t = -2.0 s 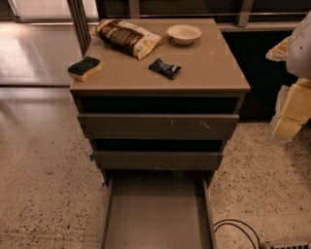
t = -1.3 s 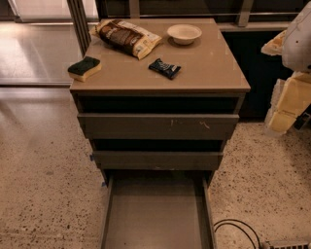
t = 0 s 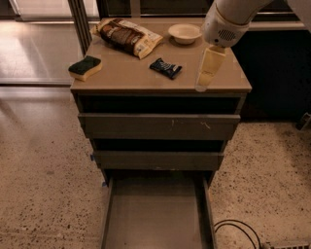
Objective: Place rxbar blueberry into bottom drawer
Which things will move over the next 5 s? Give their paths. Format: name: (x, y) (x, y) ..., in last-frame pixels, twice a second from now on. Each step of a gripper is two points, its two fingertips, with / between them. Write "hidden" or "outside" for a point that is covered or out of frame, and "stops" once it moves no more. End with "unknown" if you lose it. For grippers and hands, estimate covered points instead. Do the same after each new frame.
robot gripper with yellow fingers: (200, 89)/(201, 31) (188, 83)/(192, 32) (184, 81)/(190, 34) (178, 79)/(186, 36) (173, 78)/(181, 38) (167, 80)/(176, 41) (162, 82)/(172, 44) (160, 84)/(170, 46) (157, 85)/(169, 49) (157, 82)/(167, 54) (158, 80)/(165, 61)

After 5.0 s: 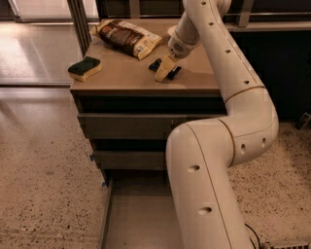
dark blue rxbar blueberry: (165, 69) (164, 71) (164, 70) (165, 68) (167, 66) (166, 65) (165, 65) (167, 59) (169, 45) (164, 59) (162, 64)
robot gripper with yellow fingers: (158, 80)/(165, 61) (159, 78)/(164, 65) (161, 75)/(164, 66) (163, 73)/(166, 64) (165, 71)/(168, 63) (165, 71)/(167, 62) (163, 71)/(166, 62) (165, 65)/(167, 55) (168, 53)/(169, 41) (162, 67)/(164, 55) (160, 73)/(162, 60)

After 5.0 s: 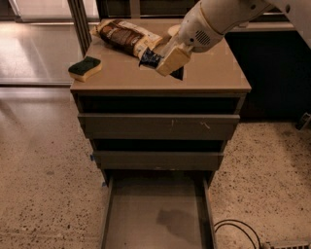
dark blue rxbar blueberry: (162, 64) (158, 77) (151, 95) (150, 104) (153, 118) (161, 142) (166, 163) (167, 176) (167, 178) (162, 192) (158, 201)
robot gripper with yellow fingers: (160, 73)/(162, 60) (157, 87)/(158, 73) (150, 106)/(152, 90) (148, 114)/(151, 99) (151, 127)/(153, 113) (159, 151)/(161, 137) (164, 173)/(166, 158) (164, 185)/(166, 170) (164, 187)/(166, 173) (160, 200)/(162, 186) (156, 210)/(158, 196)

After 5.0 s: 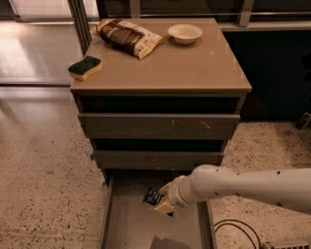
dark blue rxbar blueberry: (158, 201) (158, 210) (159, 213) (159, 220) (157, 225) (156, 228) (155, 229) (155, 225) (155, 223) (157, 220) (159, 218)
robot gripper with yellow fingers: (156, 210)/(158, 196) (156, 217)/(158, 205) (157, 220)/(159, 208) (157, 227)/(159, 215) (155, 231)/(157, 220) (154, 234)/(156, 224) (153, 234)/(156, 224) (153, 231)/(156, 221) (153, 228)/(156, 219) (155, 225)/(157, 216) (157, 224)/(160, 214)

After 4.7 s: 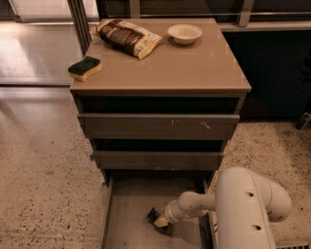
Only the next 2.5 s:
robot gripper with yellow fingers: (156, 224)/(158, 215) (158, 223)/(160, 214) (158, 223)/(161, 214) (158, 223)/(161, 214) (159, 222)/(162, 213) (157, 230)/(167, 204)

